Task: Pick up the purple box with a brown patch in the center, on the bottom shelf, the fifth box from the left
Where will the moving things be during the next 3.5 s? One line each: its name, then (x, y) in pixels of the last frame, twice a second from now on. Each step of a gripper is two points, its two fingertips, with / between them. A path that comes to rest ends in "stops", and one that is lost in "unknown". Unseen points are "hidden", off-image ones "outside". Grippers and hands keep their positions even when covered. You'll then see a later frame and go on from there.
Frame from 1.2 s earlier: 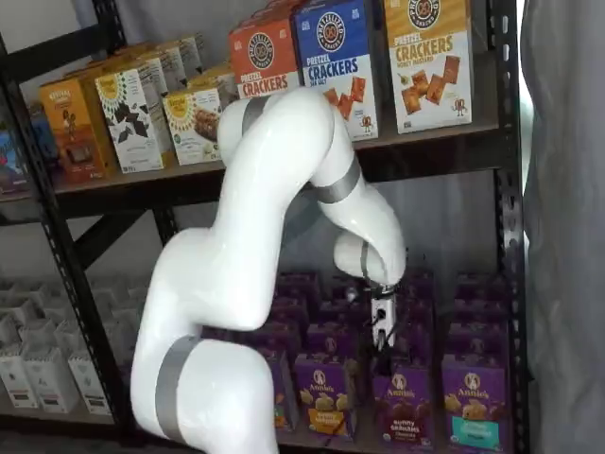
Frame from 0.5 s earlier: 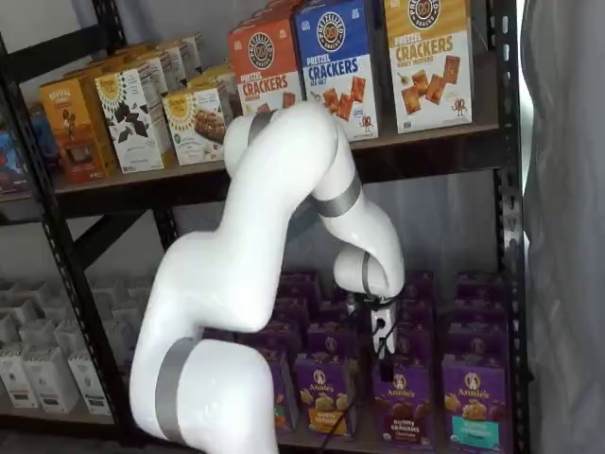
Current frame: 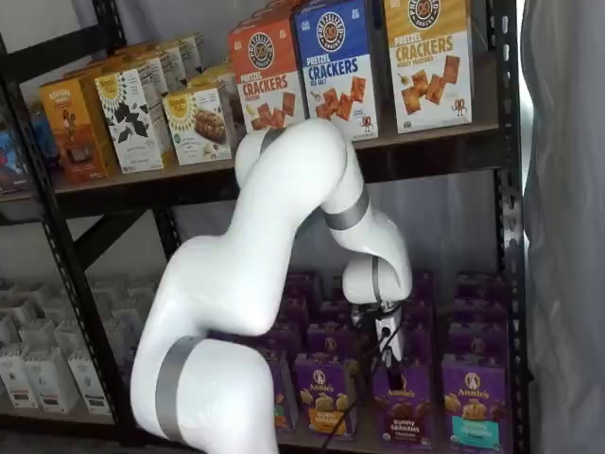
gripper: (396, 383)/(399, 352) (397, 390)/(400, 359) (396, 389)/(398, 362) (395, 386)/(397, 363) (395, 385)/(396, 366) (394, 384)/(395, 371) (392, 383)/(393, 370) (386, 387)/(388, 374)

